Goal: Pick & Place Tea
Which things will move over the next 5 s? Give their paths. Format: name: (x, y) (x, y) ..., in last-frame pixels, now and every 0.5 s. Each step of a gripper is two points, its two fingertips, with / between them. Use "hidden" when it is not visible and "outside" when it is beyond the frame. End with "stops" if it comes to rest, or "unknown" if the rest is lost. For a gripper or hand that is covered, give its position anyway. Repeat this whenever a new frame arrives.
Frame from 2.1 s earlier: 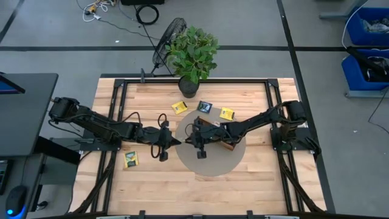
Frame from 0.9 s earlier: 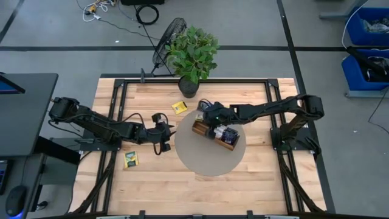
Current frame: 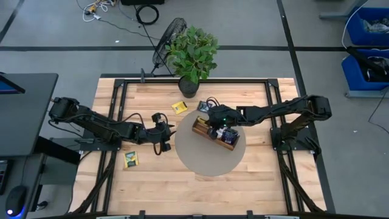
robot's left gripper: (175, 126)/(176, 131) (175, 125)/(177, 130) (175, 124)/(177, 129) (175, 124)/(177, 129) (179, 118)/(180, 122) (177, 105)/(179, 110) stops
robot's right gripper: (205, 122)/(205, 122) (206, 122)/(206, 122) (206, 123)/(207, 121) (208, 114)/(210, 109) (213, 106)/(216, 101) (211, 102)/(214, 98) (206, 104)/(208, 100) (208, 105)/(210, 100) (209, 109)/(211, 105) (210, 108)/(210, 107) (217, 102)/(217, 102)

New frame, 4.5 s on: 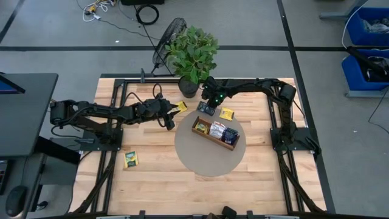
dark blue tea packet: (205, 108) (211, 110) (214, 109) (213, 105) (214, 106) (215, 109) (214, 113) (208, 120) (200, 126) (192, 131) (189, 134)
robot's left gripper: (178, 106)/(180, 111) (178, 106)/(180, 111) (178, 106)/(180, 111) (178, 106)/(180, 111) (178, 107)/(180, 112) (178, 107)/(180, 112) (179, 106)/(181, 111) (182, 112)/(184, 117) (185, 124)/(186, 129) stops
robot's right gripper: (210, 108)/(211, 107) (217, 102)/(217, 102) (218, 103)/(218, 102) (215, 106)/(220, 99) (217, 107)/(219, 104) (219, 105)/(219, 104) (218, 104)/(219, 104) (207, 117)/(207, 116) (198, 124)/(198, 123) (197, 128)/(197, 128) (193, 130)/(193, 129)

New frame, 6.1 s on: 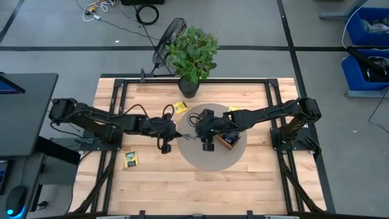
dark blue tea packet: (188, 137) (187, 131) (188, 131) (188, 130) (195, 127) (212, 125) (224, 129) (229, 132) stops
robot's left gripper: (181, 136)/(181, 137) (181, 130)/(181, 130) (182, 130)/(182, 130) (183, 132)/(183, 132) (185, 126)/(186, 129) (182, 123)/(182, 126) (180, 119)/(181, 122) stops
robot's right gripper: (197, 136)/(197, 128) (188, 135)/(188, 126) (187, 130)/(187, 123) (189, 128)/(189, 128) (194, 128)/(194, 128) (214, 123)/(214, 123) (228, 131)/(228, 131) (233, 133)/(233, 133) (231, 134)/(231, 134) (230, 137)/(231, 136) (228, 138)/(234, 132)

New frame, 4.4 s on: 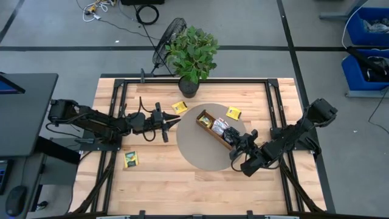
robot's right gripper: (230, 135)/(231, 135) (228, 139)/(233, 134) (228, 134)/(232, 128) (228, 134)/(230, 130) (229, 136)/(230, 135) (230, 134)/(231, 134) (234, 134)/(234, 134) (234, 138)/(234, 137) (235, 129)/(239, 125) (238, 117)/(243, 114) (238, 118)/(242, 116)

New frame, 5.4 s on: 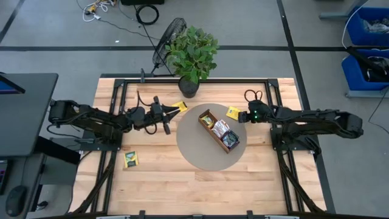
yellow tea packet: (233, 113) (233, 113) (230, 113) (230, 112) (229, 110) (229, 111) (230, 105) (223, 114) (216, 122) (211, 129) (210, 128)
robot's left gripper: (179, 108)/(180, 110) (179, 108)/(180, 111) (179, 108)/(180, 111) (179, 108)/(180, 111) (179, 108)/(180, 111) (179, 108)/(180, 111) (179, 108)/(180, 111) (180, 109)/(181, 112) (191, 121)/(191, 123) (199, 124)/(200, 128) (201, 124)/(202, 129)
robot's right gripper: (239, 116)/(244, 116) (238, 115)/(243, 115) (233, 114)/(238, 114) (234, 112)/(239, 109) (234, 114)/(237, 112) (235, 111)/(235, 111) (236, 104)/(237, 104) (229, 104)/(229, 104) (220, 120)/(220, 120) (216, 124)/(216, 124) (214, 122)/(214, 122)

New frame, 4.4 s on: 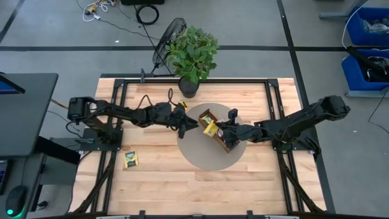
yellow tea packet: (211, 129) (210, 128) (208, 128) (206, 128) (204, 129) (205, 128) (206, 127) (207, 126) (208, 127) (208, 124) (208, 120)
robot's right gripper: (216, 124)/(216, 124) (215, 123)/(215, 123) (211, 121)/(211, 121) (211, 123)/(211, 123) (208, 126)/(208, 126) (210, 125)/(211, 122) (213, 127)/(214, 118) (212, 128)/(213, 119) (212, 126)/(212, 124) (213, 124)/(213, 124) (217, 120)/(217, 120)

